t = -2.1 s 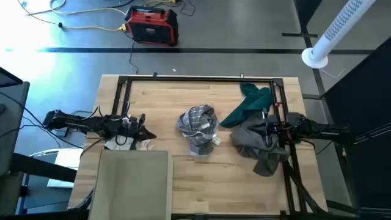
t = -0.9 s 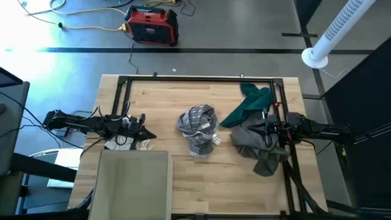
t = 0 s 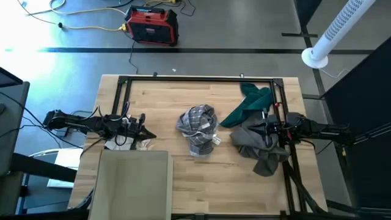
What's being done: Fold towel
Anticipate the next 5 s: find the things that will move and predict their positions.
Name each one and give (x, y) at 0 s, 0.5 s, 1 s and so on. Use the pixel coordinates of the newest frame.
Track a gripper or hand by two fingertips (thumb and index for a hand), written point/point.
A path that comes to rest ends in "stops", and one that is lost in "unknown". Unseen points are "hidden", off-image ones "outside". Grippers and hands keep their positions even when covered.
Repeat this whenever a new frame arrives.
robot's left gripper: (156, 138)/(156, 138) (156, 135)/(156, 136) (144, 125)/(144, 125) (139, 115)/(139, 115) (151, 109)/(151, 109) (158, 123)/(158, 123) (154, 136)/(154, 136) (156, 147)/(152, 155) (137, 148)/(137, 156) (135, 145)/(135, 153) (136, 148)/(136, 150)
robot's right gripper: (247, 128)/(247, 128) (247, 128)/(247, 128) (255, 118)/(255, 118) (246, 108)/(246, 108) (240, 111)/(240, 111) (239, 113)/(239, 113) (241, 126)/(241, 126) (240, 121)/(240, 121) (242, 119)/(242, 119) stops

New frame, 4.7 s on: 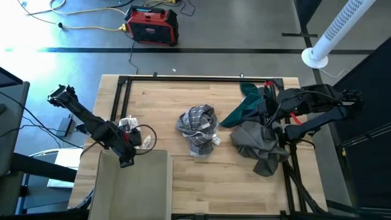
beige fabric bin: (132, 186) (135, 182) (156, 135) (166, 119) (180, 91) (187, 76) (191, 84) (198, 92) stops
gray checked towel: (198, 130) (198, 130) (198, 130) (198, 130) (198, 130) (198, 130) (201, 141) (206, 155) stops
human hand: outside outside outside outside outside (134, 215)/(143, 205) (143, 214)/(150, 203) (156, 210)/(160, 198) (151, 208)/(155, 196) (138, 215)/(139, 205) outside
robot's left gripper: (135, 146)/(136, 153) (140, 144)/(140, 144) (144, 114)/(144, 114) (154, 95)/(154, 95) (161, 62)/(161, 62) (173, 45)/(173, 45) (183, 59)/(183, 59) (186, 67)/(186, 67) (188, 61)/(188, 63) (177, 45)/(178, 53) (162, 69)/(163, 73)

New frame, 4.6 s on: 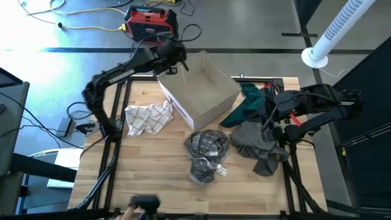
robot's left gripper: (172, 45)/(173, 52) (160, 76)/(161, 79) (163, 108)/(163, 108) (167, 108)/(167, 108) (166, 100)/(166, 100) (173, 90)/(173, 90) (173, 78)/(173, 78) (170, 75)/(170, 75) (158, 80)/(158, 80) (174, 114)/(174, 114) (176, 107)/(176, 107)
robot's right gripper: (247, 121)/(247, 121) (243, 114)/(243, 114) (257, 97)/(257, 97) (259, 94)/(259, 94) (244, 86)/(244, 86) (233, 101)/(233, 101) (232, 102)/(232, 102) (230, 106)/(230, 106) (240, 110)/(240, 110) (233, 122)/(233, 122) (227, 117)/(227, 117)

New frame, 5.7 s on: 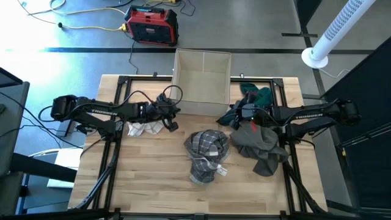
robot's left gripper: (181, 110)/(181, 110) (176, 117)/(176, 117) (169, 111)/(169, 111) (171, 115)/(171, 115) (173, 138)/(173, 138) (168, 154)/(168, 157) (165, 155)/(165, 160) (165, 153)/(165, 158) (165, 153)/(164, 158) (167, 150)/(166, 155) (168, 147)/(168, 152)
robot's right gripper: (229, 106)/(229, 106) (224, 118)/(224, 118) (224, 106)/(224, 106) (225, 118)/(225, 118) (226, 151)/(226, 151) (216, 166)/(216, 164) (209, 173)/(210, 164) (207, 166)/(209, 157) (211, 169)/(213, 161) (200, 167)/(200, 167) (190, 138)/(190, 138)

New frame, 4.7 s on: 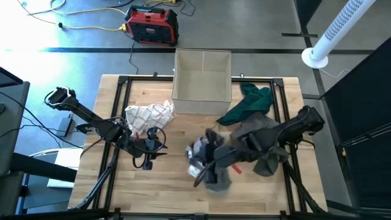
gray checked towel: (209, 163) (195, 156) (196, 151) (198, 147) (201, 148) (201, 148) (201, 148) (196, 147) (190, 143) (188, 141) (187, 147)
robot's left gripper: (167, 148)/(167, 153) (168, 147)/(168, 152) (168, 147)/(167, 152) (169, 149)/(168, 153) (174, 138)/(175, 143) (177, 137)/(178, 144) (179, 134)/(180, 138) (175, 133)/(175, 133) (159, 117)/(159, 117) (146, 108)/(146, 108) (149, 133)/(149, 133)
robot's right gripper: (192, 160)/(192, 160) (194, 112)/(194, 112) (203, 124)/(203, 124) (225, 167)/(225, 167) (235, 175)/(235, 175) (233, 176)/(233, 176) (232, 175)/(232, 175) (232, 174)/(232, 174) (234, 151)/(234, 151) (239, 137)/(239, 137) (233, 170)/(233, 169)

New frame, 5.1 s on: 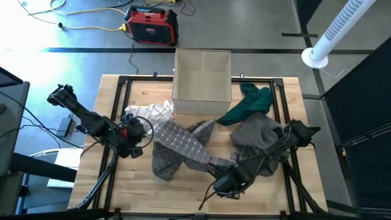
gray checked towel: (186, 149) (185, 151) (183, 152) (181, 154) stops
robot's left gripper: (148, 135)/(148, 135) (148, 139)/(148, 139) (148, 142)/(148, 142) (139, 155)/(139, 155) (139, 164)/(139, 164) (137, 168)/(137, 168) stops
robot's right gripper: (233, 174)/(233, 173) (238, 191)/(240, 185) (230, 190)/(234, 184) (222, 187)/(228, 181) (223, 180)/(229, 174) (229, 177)/(234, 170) (224, 177)/(229, 173) (223, 176)/(228, 174) (216, 180)/(220, 178) (216, 185)/(220, 181) (215, 186)/(216, 185)

